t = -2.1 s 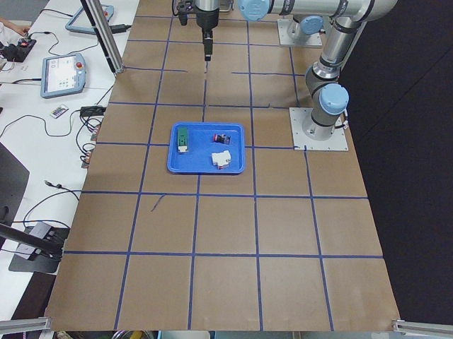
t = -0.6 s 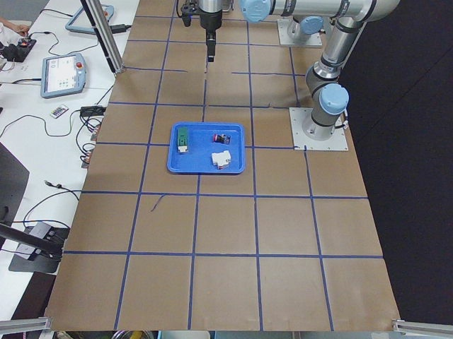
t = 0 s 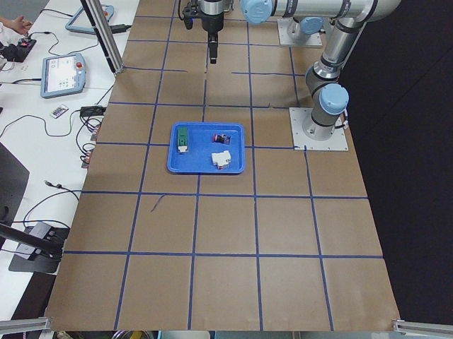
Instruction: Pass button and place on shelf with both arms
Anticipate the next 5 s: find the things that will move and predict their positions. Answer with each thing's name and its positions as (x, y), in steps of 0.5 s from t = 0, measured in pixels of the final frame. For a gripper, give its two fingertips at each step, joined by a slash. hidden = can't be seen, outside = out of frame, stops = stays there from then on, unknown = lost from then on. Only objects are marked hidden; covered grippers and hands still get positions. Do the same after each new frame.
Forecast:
red and black push button: (222, 138) (222, 138) (222, 138) (222, 138) (222, 138) (222, 138) (222, 138) (219, 126) (215, 105) (211, 85) hidden
robot's left gripper: (213, 64)/(213, 49) (214, 65)/(213, 50) (216, 67)/(216, 52) (218, 107)/(221, 89) (215, 140)/(219, 123) (215, 142)/(219, 127) (217, 147)/(221, 133) (218, 145)/(219, 139) (210, 131)/(211, 125) (209, 82)/(208, 75) (207, 22)/(205, 15)

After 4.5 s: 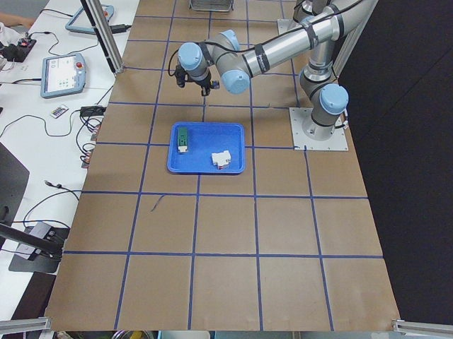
robot's left gripper: (209, 86)/(208, 79) (207, 25)/(205, 18) outside stops

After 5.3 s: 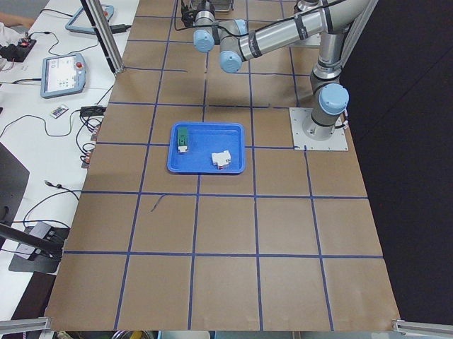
robot's left gripper: outside outside outside outside outside outside (208, 3)/outside (196, 31)/(192, 10) (188, 76)/(185, 55) (189, 78)/(187, 62) (197, 59)/(196, 45)

